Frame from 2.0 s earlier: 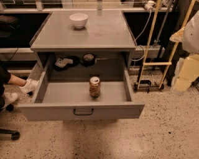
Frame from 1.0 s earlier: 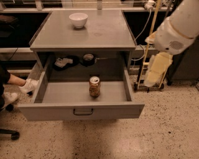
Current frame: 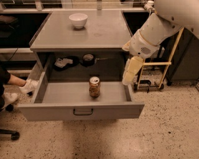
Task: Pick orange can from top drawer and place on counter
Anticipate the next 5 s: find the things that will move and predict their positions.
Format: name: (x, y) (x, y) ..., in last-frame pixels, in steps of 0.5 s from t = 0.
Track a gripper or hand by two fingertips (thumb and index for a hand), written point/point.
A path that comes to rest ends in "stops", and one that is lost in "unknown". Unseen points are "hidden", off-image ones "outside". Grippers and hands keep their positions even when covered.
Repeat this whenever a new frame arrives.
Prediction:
robot gripper: (125, 84)/(123, 48) (119, 83)/(115, 51) (105, 80)/(100, 52) (102, 81)/(96, 54) (99, 83)/(96, 56) (96, 85)/(97, 58) (94, 86)/(98, 60) (93, 89)/(93, 64) (92, 93)/(89, 68) (90, 92)/(88, 70) (89, 91)/(87, 72)

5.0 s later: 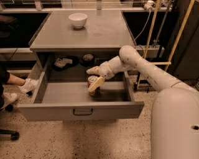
orange can: (94, 86) (93, 85) (95, 83) (100, 79) (102, 78) (103, 73) (109, 59) (111, 33) (108, 21) (105, 19) (107, 14)
robot gripper: (89, 91)/(87, 72) (87, 87)/(86, 76) (88, 84)/(88, 73) (91, 81)/(93, 68) (90, 79)/(94, 66) (91, 75)/(95, 61) (97, 61)/(102, 47) (100, 33)/(106, 19) (96, 20)/(101, 8) (95, 18)/(100, 7) (98, 11)/(102, 3)
human hand: outside outside outside outside outside outside outside (1, 44)/(6, 44) (2, 43)/(10, 48) (3, 50)/(10, 55) (5, 56)/(11, 62)

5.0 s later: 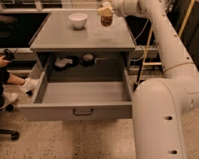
orange can: (107, 14) (108, 14) (109, 21) (106, 24) (103, 31) (103, 32) (103, 32) (104, 32) stops
robot gripper: (98, 11)/(102, 3) (99, 10)/(103, 4) (99, 17)/(104, 11) (97, 20)/(102, 14) (94, 26)/(99, 20) (95, 27)/(99, 21) (94, 27)/(99, 21) (93, 28)/(100, 20) (92, 30)/(101, 18) (93, 29)/(103, 16) (98, 24)/(109, 12)
human hand: (5, 56)/(11, 62) (1, 62)/(7, 67) outside outside outside outside outside outside outside outside outside

